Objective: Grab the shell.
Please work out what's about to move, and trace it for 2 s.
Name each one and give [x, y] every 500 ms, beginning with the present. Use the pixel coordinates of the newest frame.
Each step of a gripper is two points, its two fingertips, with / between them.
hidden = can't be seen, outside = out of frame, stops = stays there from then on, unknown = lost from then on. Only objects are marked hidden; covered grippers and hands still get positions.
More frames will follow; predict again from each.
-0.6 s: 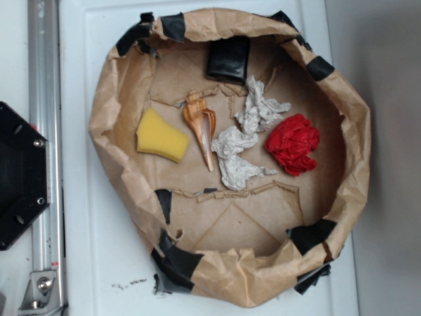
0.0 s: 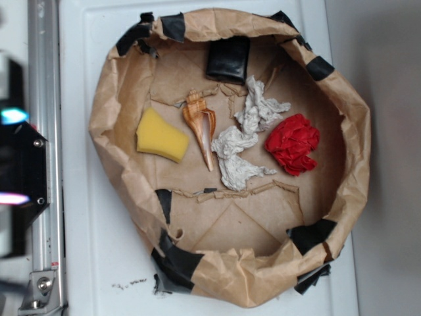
orange spiral seashell: [200, 125] [200, 125] [200, 125] [198, 130] [206, 140]
black robot gripper: outside [159, 123]/[215, 113] [182, 128]/[222, 121] [179, 128]/[210, 119] [186, 136]/[211, 125]

